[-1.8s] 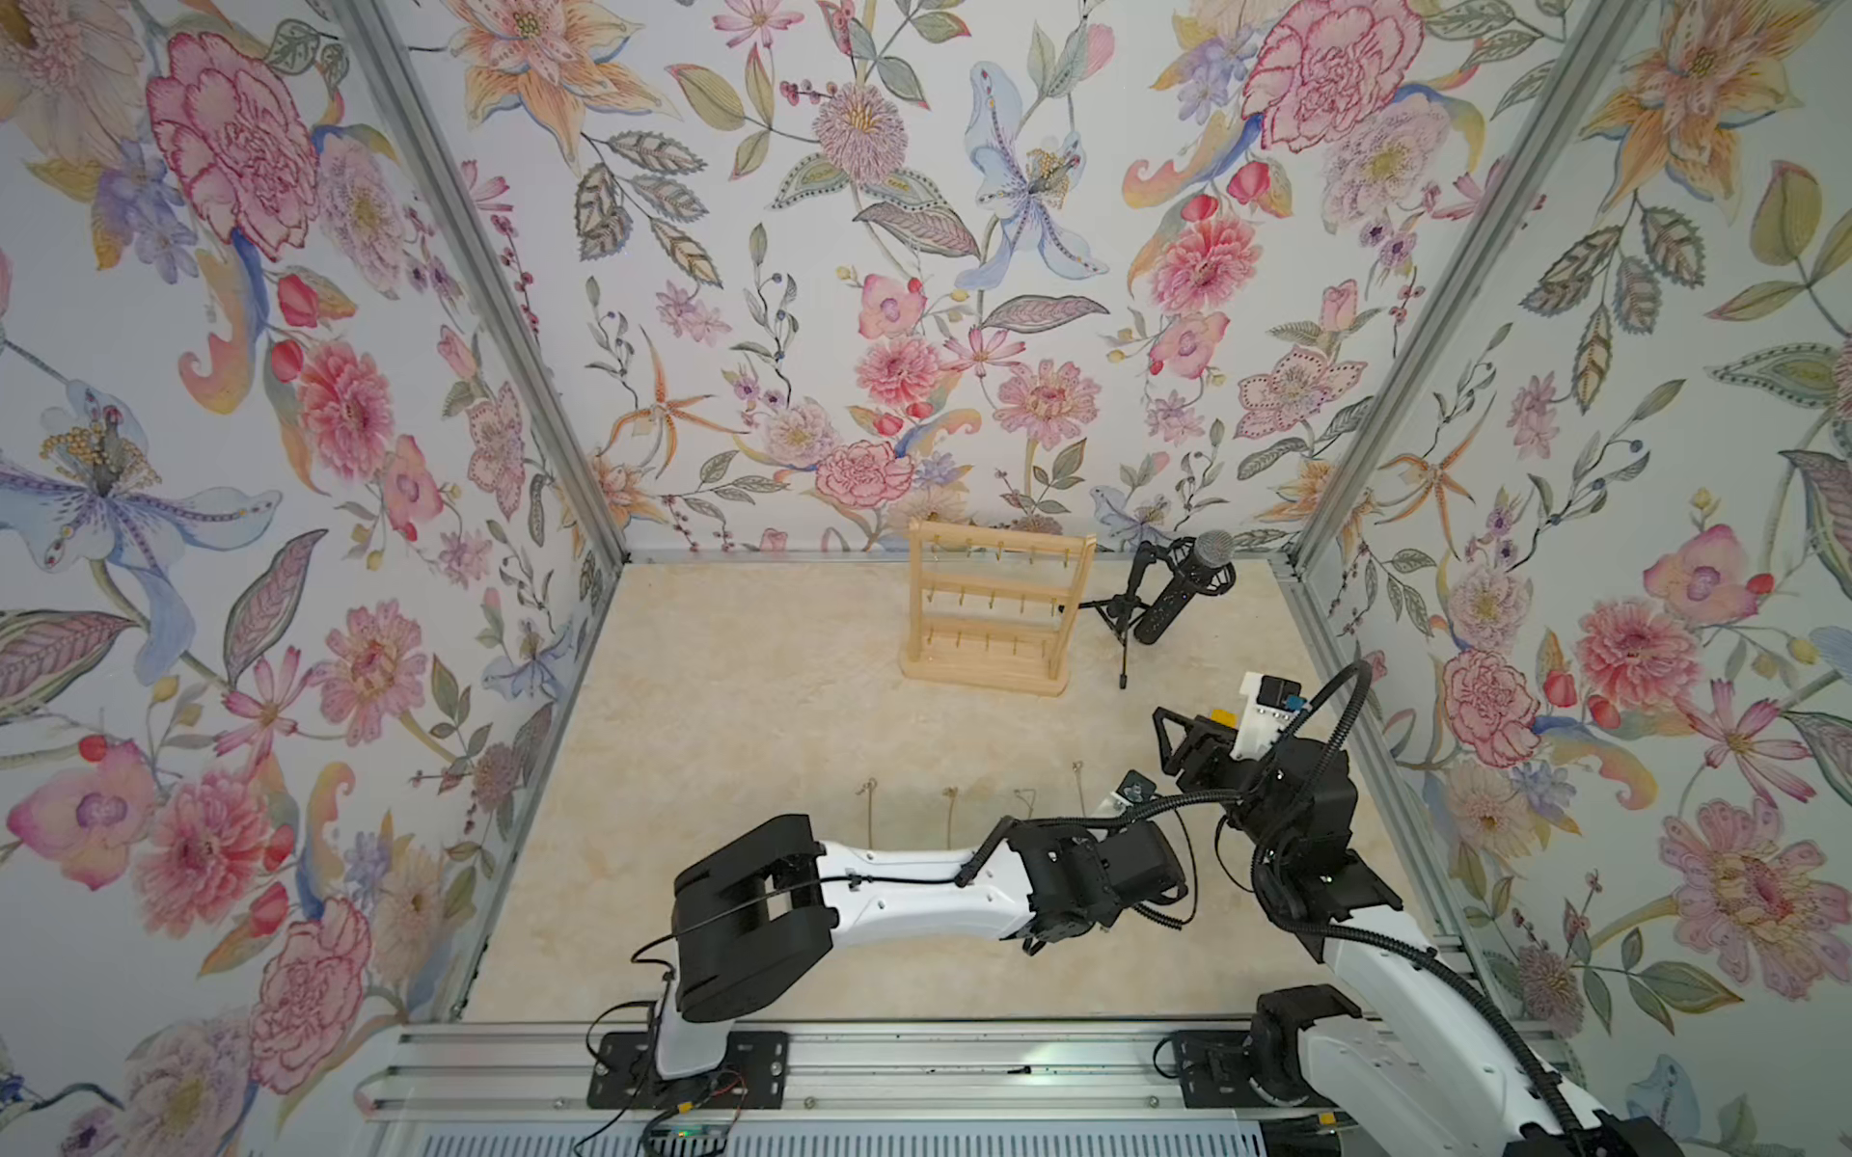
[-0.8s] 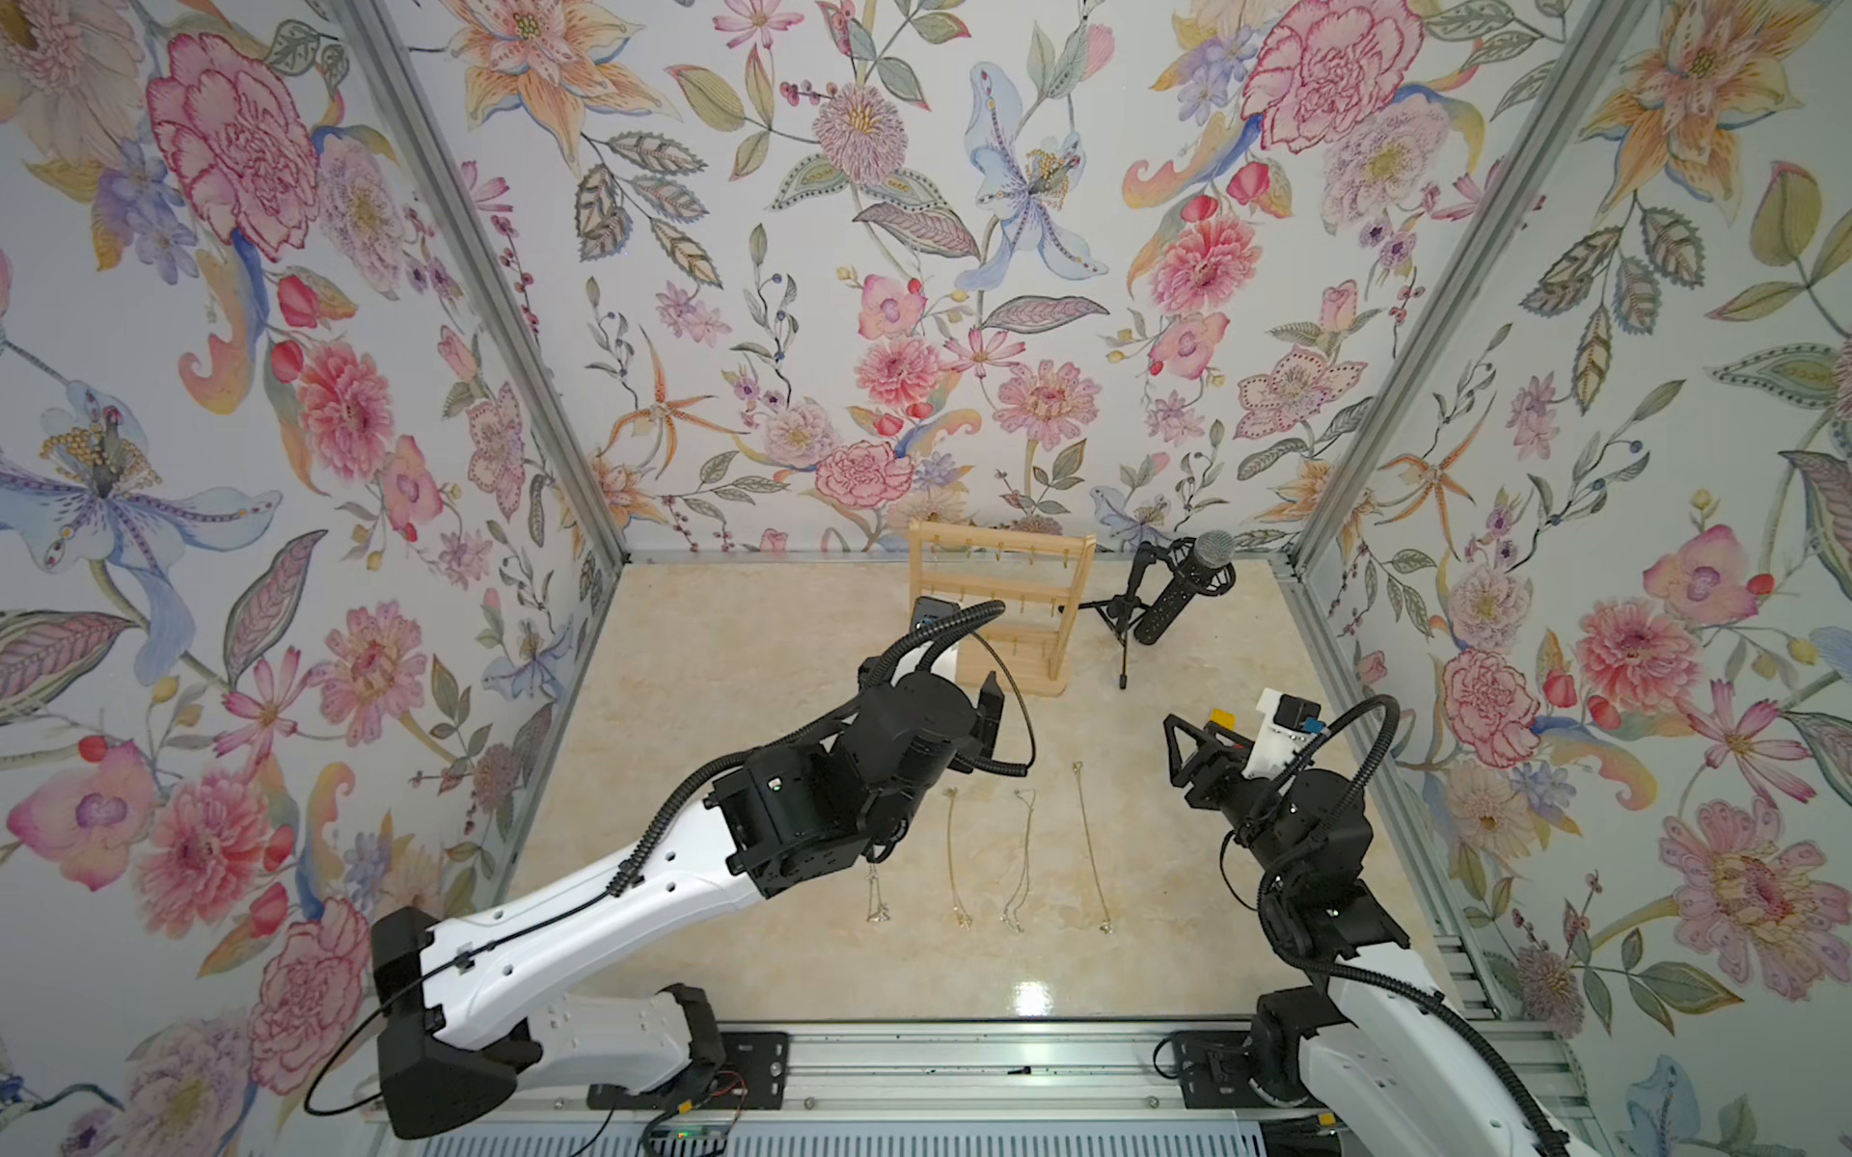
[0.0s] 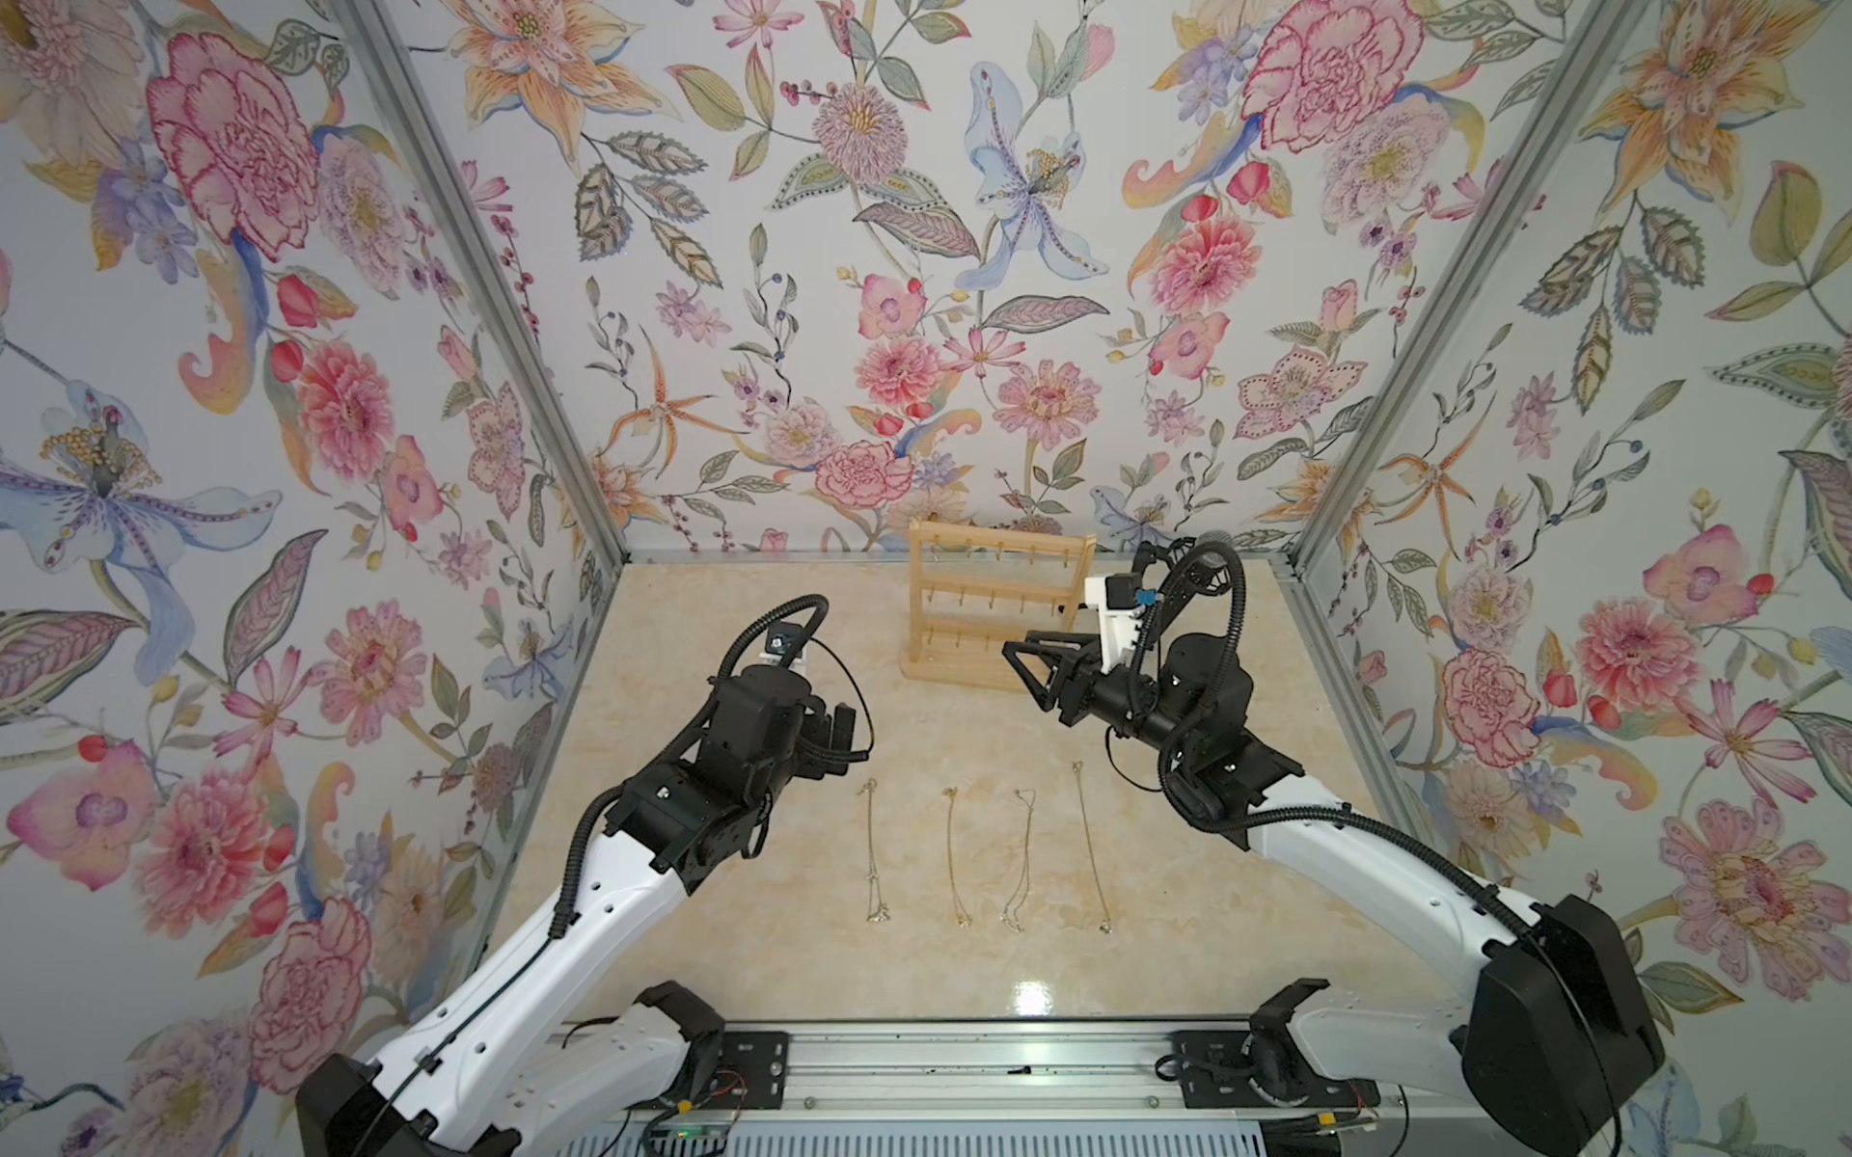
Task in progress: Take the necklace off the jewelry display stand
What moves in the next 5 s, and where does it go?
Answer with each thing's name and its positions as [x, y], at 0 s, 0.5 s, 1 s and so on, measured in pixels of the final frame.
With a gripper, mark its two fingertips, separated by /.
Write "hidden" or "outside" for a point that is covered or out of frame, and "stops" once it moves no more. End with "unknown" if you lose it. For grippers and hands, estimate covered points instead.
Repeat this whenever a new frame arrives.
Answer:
robot's right gripper: [1005, 646]/[1027, 637] [925, 580]/[947, 578] [915, 588]/[939, 586] [911, 565]/[930, 564] [921, 559]/[929, 559] [924, 559]/[927, 559] [921, 563]/[924, 562] [920, 566]/[922, 565] [922, 555]/[925, 555] [920, 554]/[923, 554] [914, 538]/[917, 537]

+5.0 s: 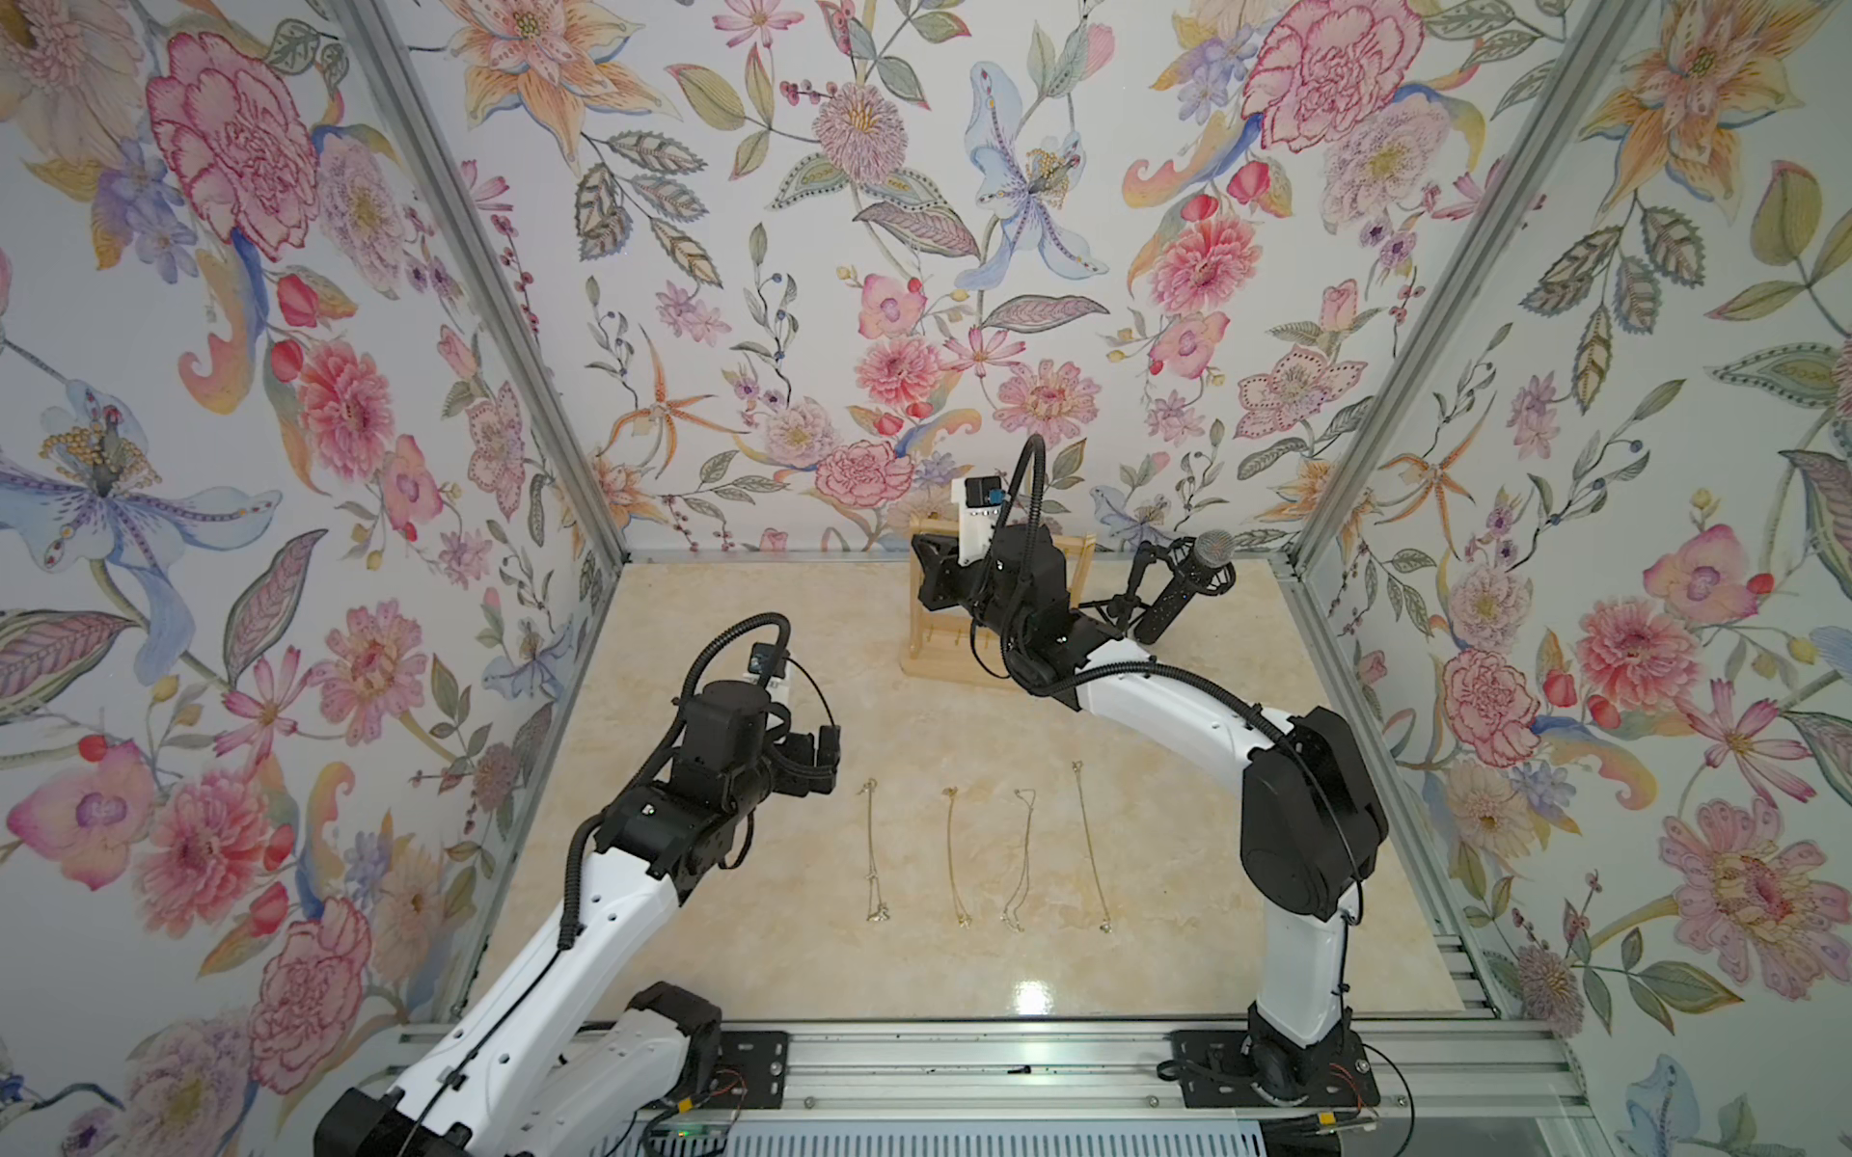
thin silver necklace: [926, 584] [924, 580] [923, 578] [929, 601] [941, 656] [1000, 729] [1075, 777] [1123, 808] [1140, 823] [1149, 836] [1154, 837]
robot's left gripper: [758, 718]/[836, 731] [756, 716]/[835, 730] [749, 714]/[828, 726] [733, 710]/[815, 719] [707, 705]/[794, 709] [692, 702]/[782, 704] [758, 697]/[837, 717] [891, 706]/[958, 756] [1026, 739]/[1075, 808] [1100, 784]/[1132, 861] [1142, 804]/[1164, 862]
robot's right gripper: [914, 537]/[917, 537] [916, 526]/[919, 525] [915, 517]/[917, 517] [923, 539]/[926, 537] [938, 598]/[941, 596] [1000, 667]/[1003, 665] [1083, 720]/[1086, 718] [1139, 742]/[1142, 740] [1146, 764]/[1148, 763] [1157, 773]/[1159, 772] [1160, 777]/[1163, 776]

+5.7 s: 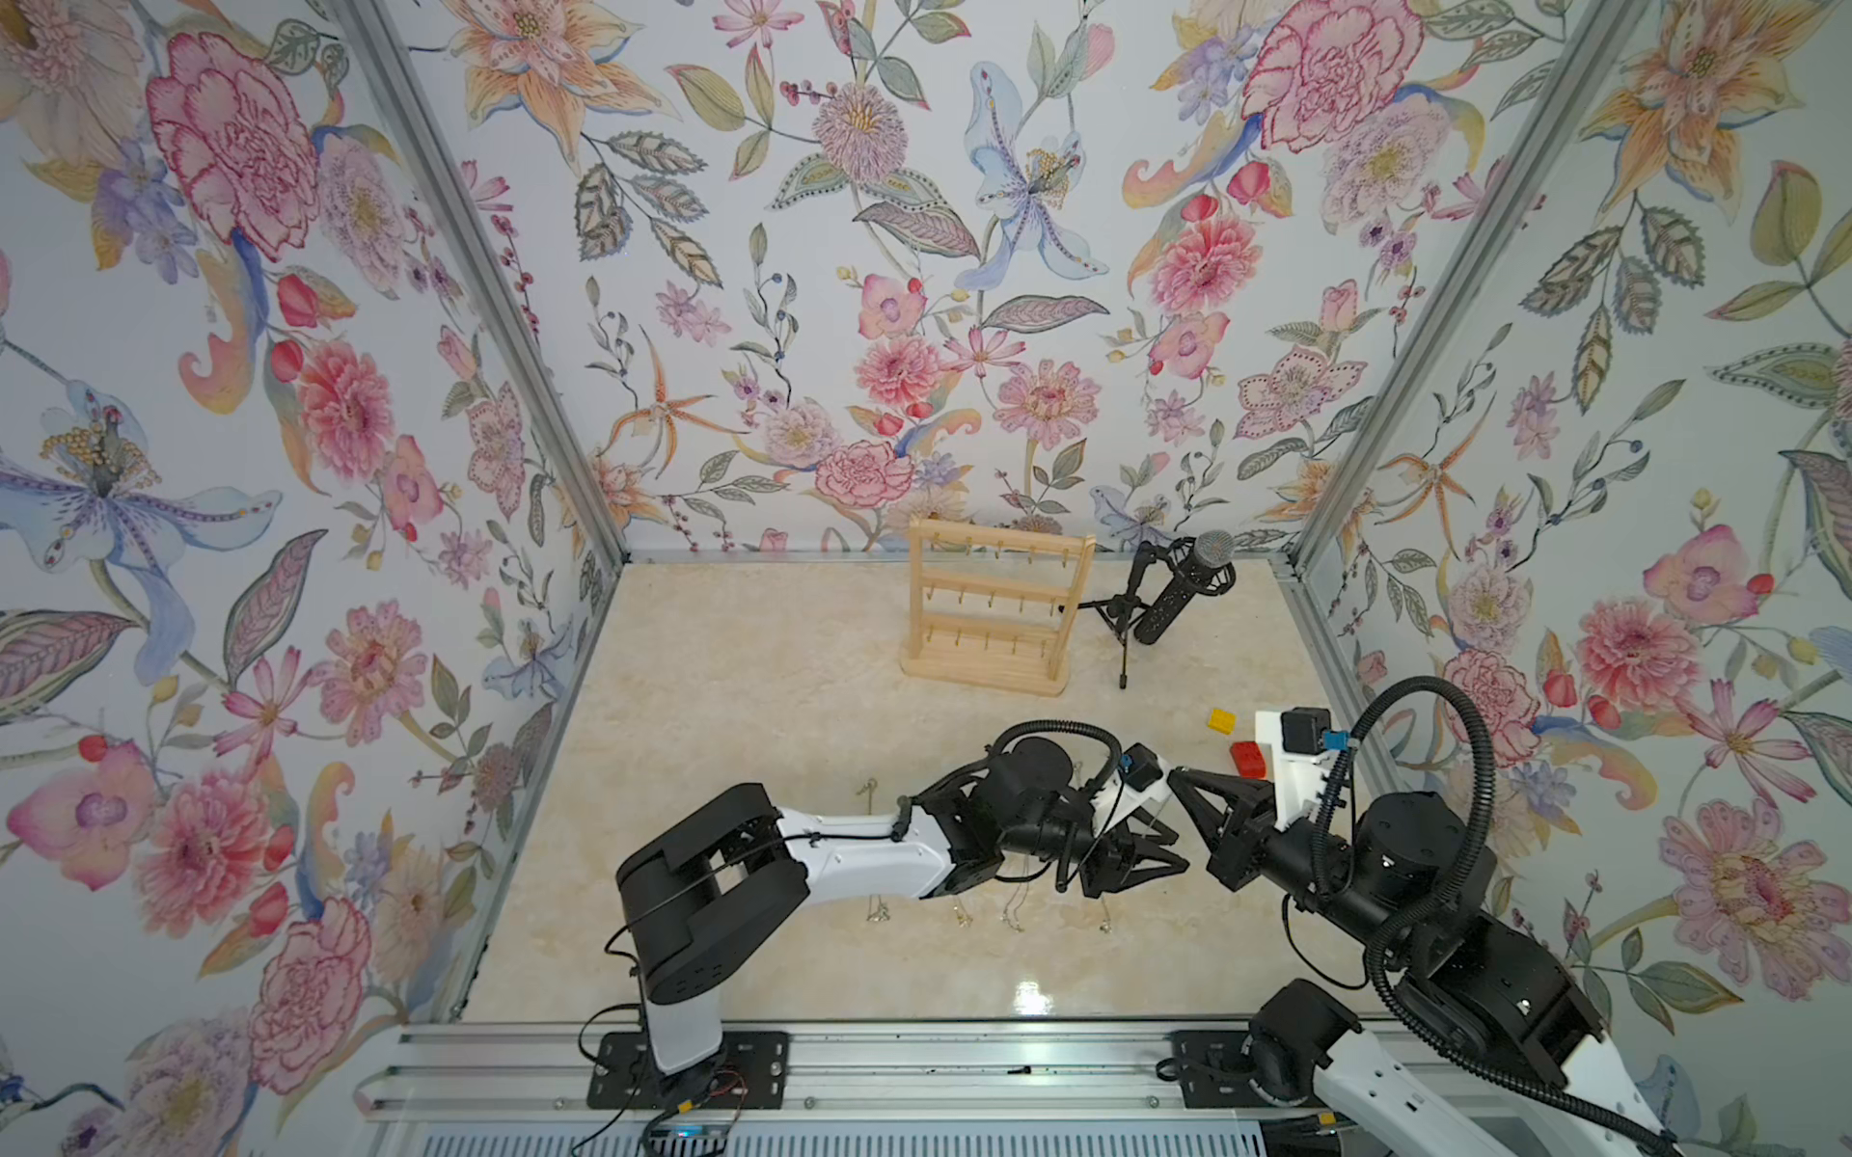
thin silver necklace: [1160, 839] [1164, 839] [1167, 839] [1169, 839] [1169, 842] [1181, 850] [1185, 863] [1189, 876] [1189, 882] [1181, 876] [1174, 869]
robot's left gripper: [1178, 841]/[1187, 868] [1181, 851]/[1185, 861] [1178, 861]/[1180, 864] [1177, 864]/[1178, 866] [1167, 864]/[1167, 866] [1193, 892]/[1194, 893] [1211, 898]/[1212, 899] [1199, 924]/[1200, 925] [1201, 929]/[1202, 930] [1191, 914]/[1193, 916] [1185, 907]/[1189, 910]
robot's right gripper: [1168, 775]/[1171, 774] [1172, 775]/[1174, 774] [1174, 777]/[1177, 776] [1175, 778]/[1178, 777] [1179, 778]/[1182, 777] [1189, 787]/[1192, 787] [1203, 785]/[1206, 786] [1199, 814]/[1203, 815] [1201, 819]/[1204, 821] [1193, 814]/[1197, 815] [1187, 807]/[1190, 808]

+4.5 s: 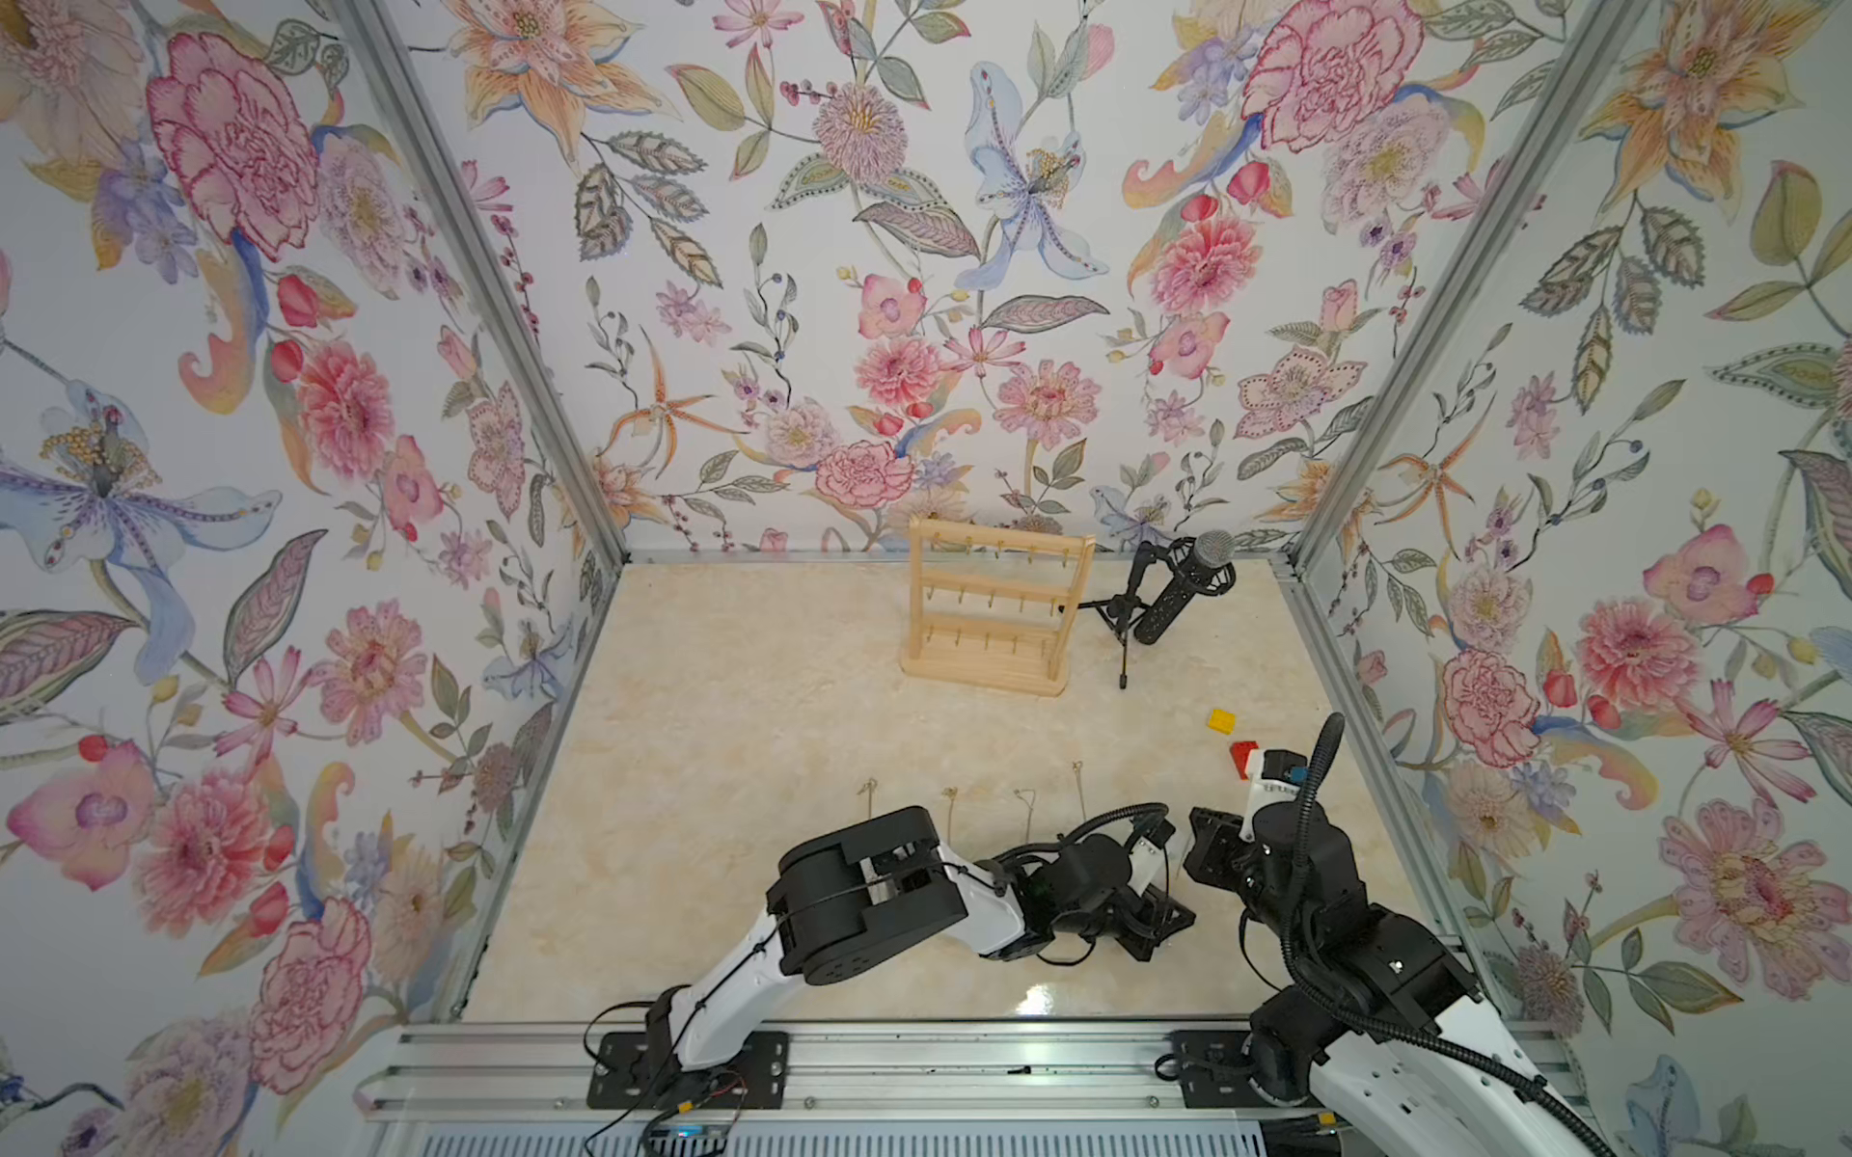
thin silver necklace: [1181, 876] [1174, 869] [1169, 864] [1168, 858] stops
robot's left gripper: [1191, 914]/[1193, 916] [1185, 907]/[1189, 910] [1178, 901]/[1184, 905] [1173, 892]/[1180, 896] [1169, 878]/[1171, 879] [1163, 868]/[1164, 869] [1156, 863]/[1158, 863] [1157, 868]/[1158, 869] [1160, 889]/[1162, 890] stops
robot's right gripper: [1193, 814]/[1197, 815] [1187, 807]/[1190, 808] [1176, 802]/[1179, 803] [1172, 804]/[1176, 805] [1161, 800]/[1164, 801] [1152, 792]/[1155, 793] [1157, 805]/[1160, 806] [1158, 798]/[1161, 799] [1150, 784]/[1157, 786] [1146, 776]/[1161, 781] [1145, 766]/[1165, 773]

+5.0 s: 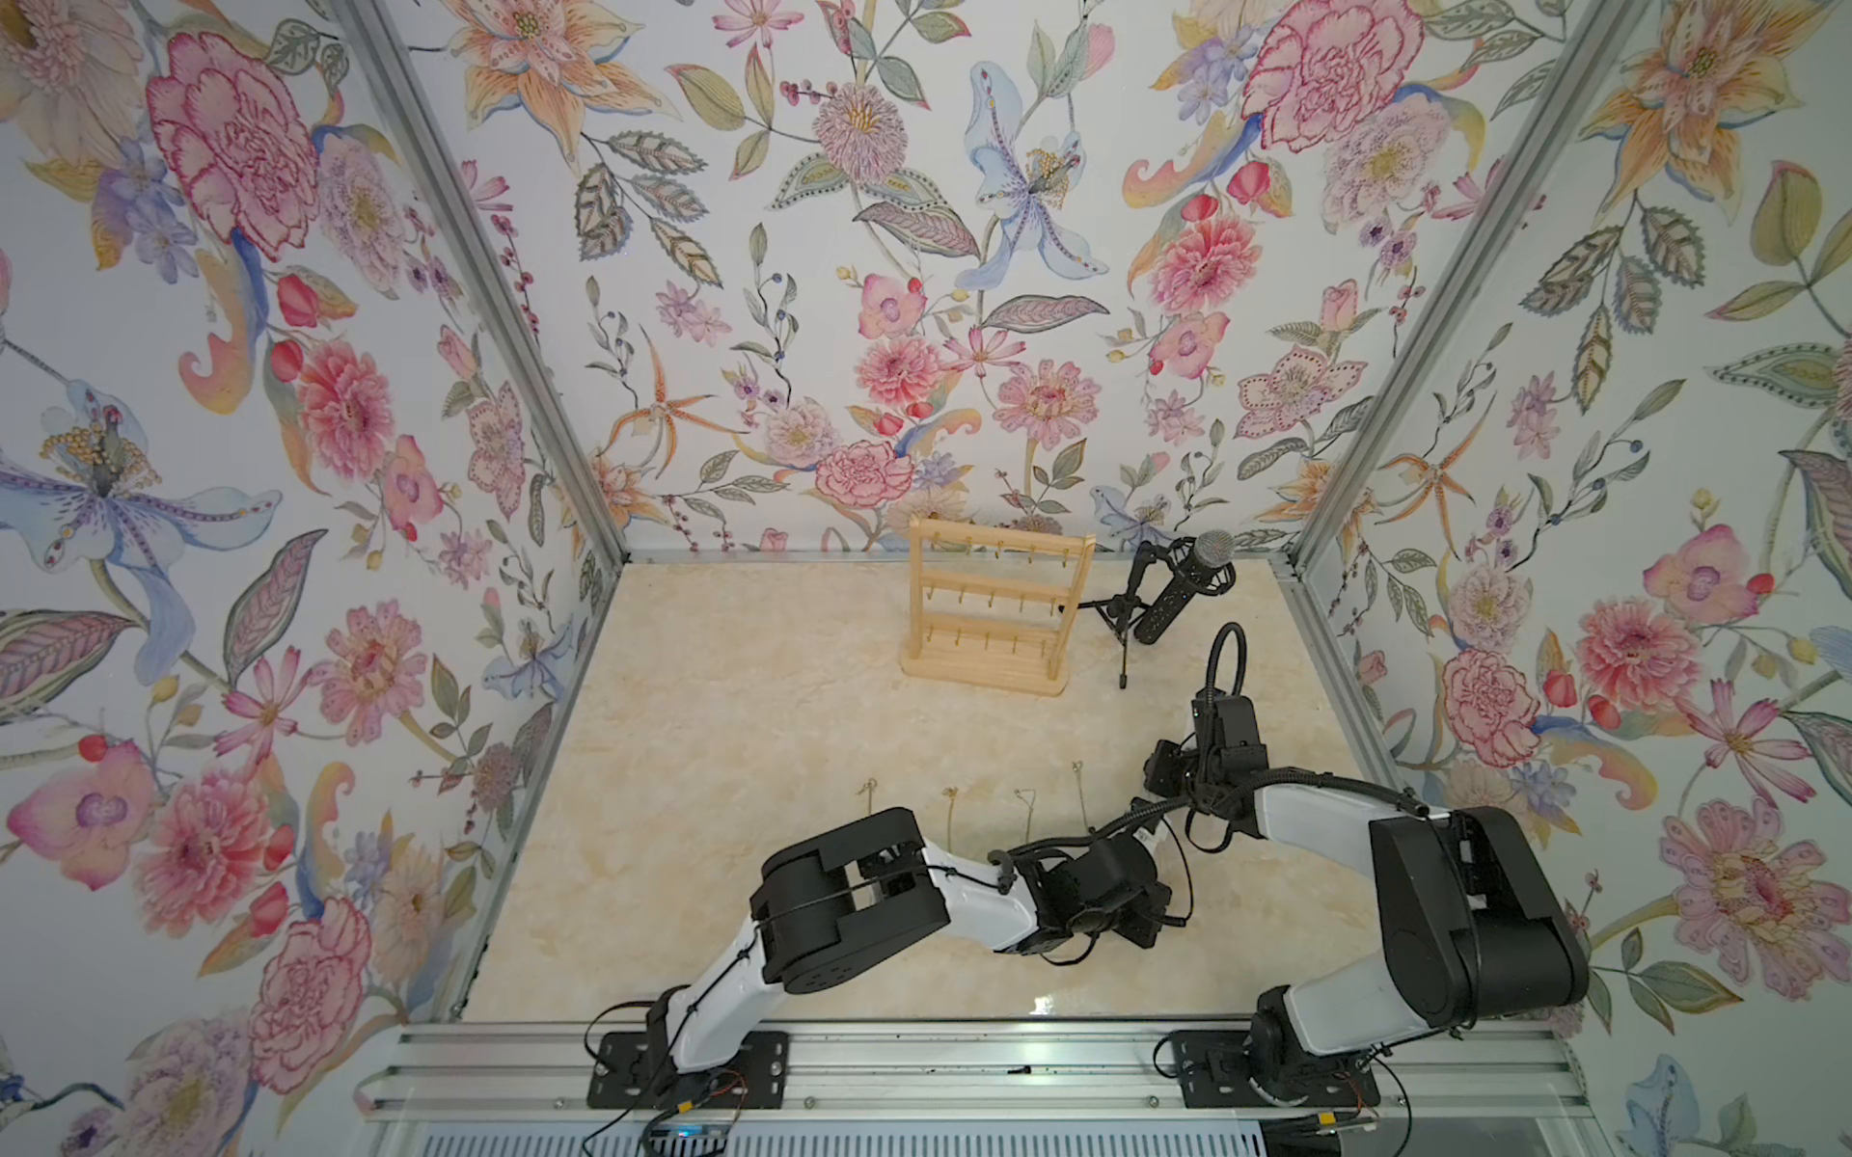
robot's left gripper: [1164, 898]/[1166, 899] [1161, 892]/[1167, 895] [1147, 880]/[1158, 887] [1145, 797]/[1177, 819] [1064, 744]/[1132, 786] [960, 700]/[1050, 738] [832, 650]/[926, 666] [743, 586]/[837, 588] [652, 587]/[732, 570] [629, 666]/[705, 648] [618, 694]/[698, 679]
robot's right gripper: [1145, 766]/[1165, 773] [1153, 727]/[1179, 737] [1187, 716]/[1220, 730] [1218, 736]/[1258, 752] [1219, 753]/[1263, 769] [1199, 752]/[1261, 769] [1205, 696]/[1265, 712] [1172, 664]/[1236, 675] [1153, 662]/[1223, 673] [1186, 676]/[1262, 694] [1177, 699]/[1254, 707]

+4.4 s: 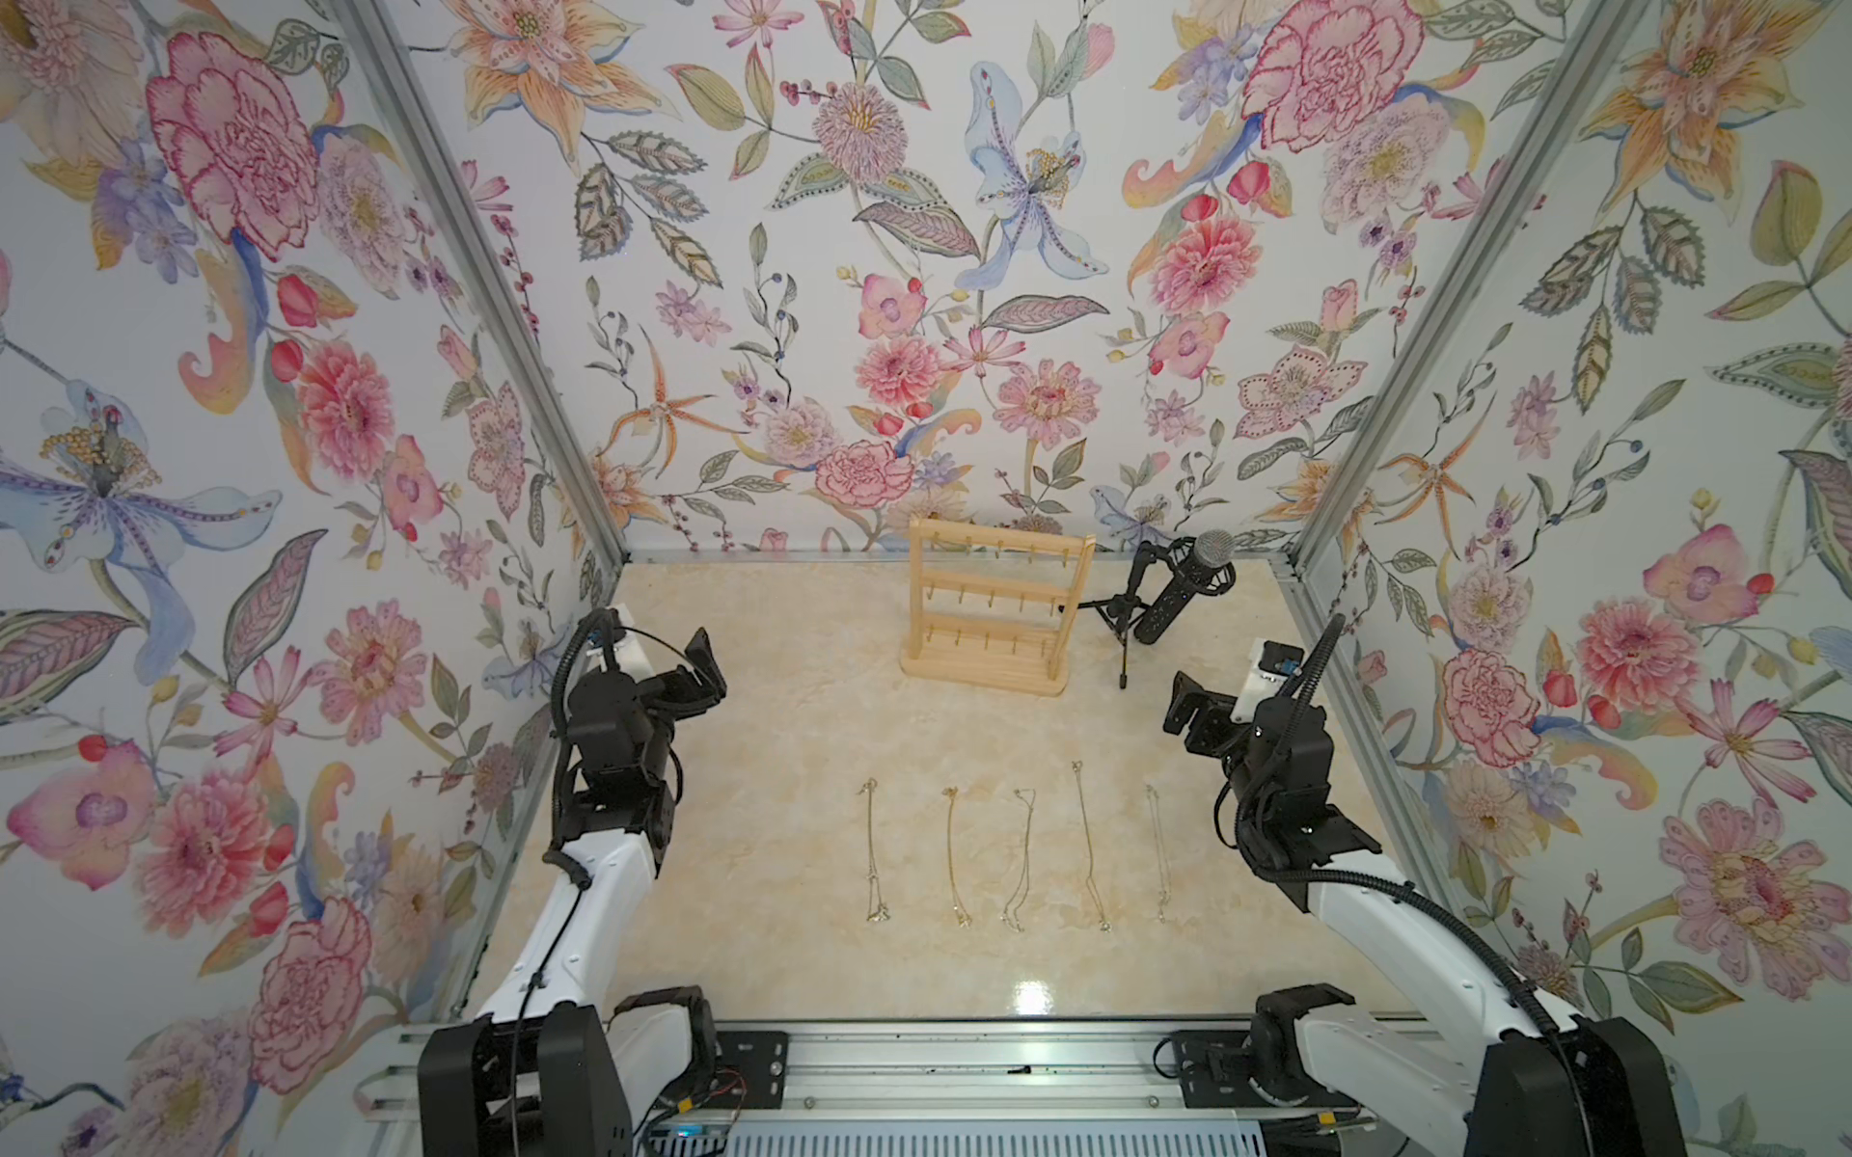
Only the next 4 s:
robot's left gripper: [629, 653]/[704, 633] [624, 695]/[704, 681] [620, 719]/[697, 701] [627, 711]/[704, 697] [646, 707]/[725, 702] [665, 715]/[743, 715] [660, 703]/[737, 701] stops
robot's right gripper: [1179, 676]/[1254, 692] [1181, 692]/[1258, 705] [1166, 720]/[1242, 720] [1166, 715]/[1238, 715] [1157, 722]/[1230, 712] [1165, 737]/[1239, 731] [1183, 709]/[1256, 710] stops

